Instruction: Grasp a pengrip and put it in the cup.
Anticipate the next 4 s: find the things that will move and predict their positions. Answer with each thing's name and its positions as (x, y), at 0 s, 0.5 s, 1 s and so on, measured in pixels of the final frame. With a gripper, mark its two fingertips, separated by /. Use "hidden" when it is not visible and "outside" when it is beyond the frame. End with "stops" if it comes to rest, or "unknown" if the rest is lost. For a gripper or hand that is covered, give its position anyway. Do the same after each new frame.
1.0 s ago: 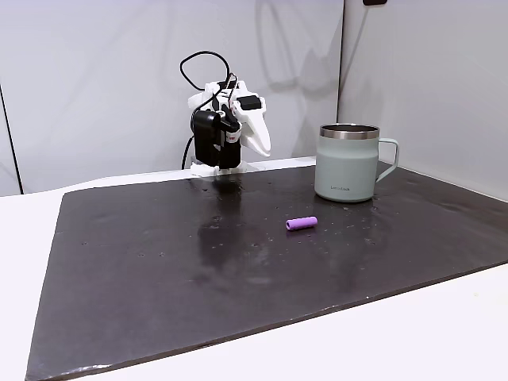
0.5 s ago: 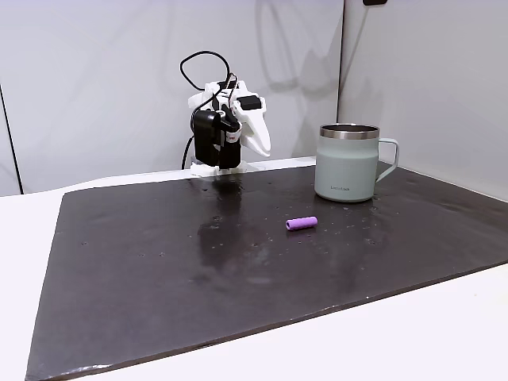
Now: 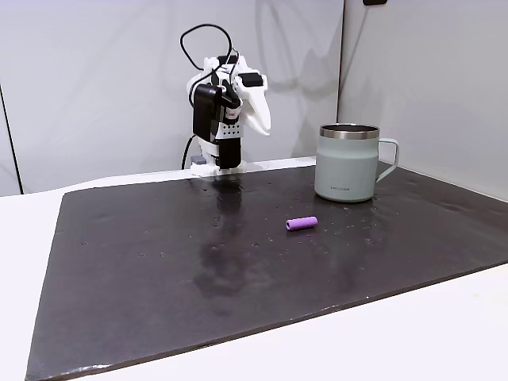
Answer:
purple pen grip: (302, 223) (302, 223) (302, 223) (302, 223) (302, 223) (298, 219) (306, 174) (316, 119) (325, 75)
white robot gripper: (268, 130)/(267, 134) (279, 137)/(276, 140) (290, 144)/(284, 146) (303, 168)/(293, 166) (309, 210)/(297, 202) (301, 221)/(294, 213) (307, 177)/(301, 171) (319, 120)/(311, 118) (328, 75)/(319, 75)

